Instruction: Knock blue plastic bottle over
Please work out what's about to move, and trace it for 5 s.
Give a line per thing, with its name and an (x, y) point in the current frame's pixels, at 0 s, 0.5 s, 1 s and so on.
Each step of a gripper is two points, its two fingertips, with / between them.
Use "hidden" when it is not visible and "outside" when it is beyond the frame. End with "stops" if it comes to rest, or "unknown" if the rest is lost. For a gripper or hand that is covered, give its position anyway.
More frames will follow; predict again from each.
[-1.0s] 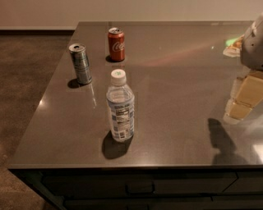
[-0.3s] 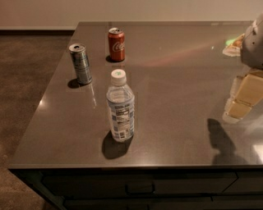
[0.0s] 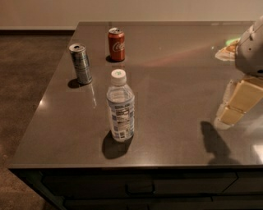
clear plastic bottle with blue label: (121, 108) (121, 108) (121, 108) (121, 108) (121, 108) (121, 108) (121, 108) (121, 106) (122, 102) (130, 87) (137, 77)
robot gripper: (218, 125)/(217, 56) (186, 130)/(190, 62) (163, 129)/(171, 65) (146, 128)/(156, 67) (134, 130)/(145, 70) (121, 133)/(135, 74) (112, 133)/(127, 79) (107, 126)/(121, 82) (107, 111)/(119, 82) (116, 97)/(126, 71) (125, 89)/(132, 64)

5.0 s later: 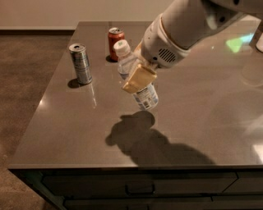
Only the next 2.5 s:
clear plastic bottle with blue label: (137, 77) (144, 80) (148, 86) (149, 90) (147, 93) (145, 95)
robot gripper: (125, 89)/(132, 64) (133, 92)/(138, 68) (139, 98)/(143, 75) (142, 103)/(144, 80) (140, 107)/(143, 84) (138, 110)/(141, 86)

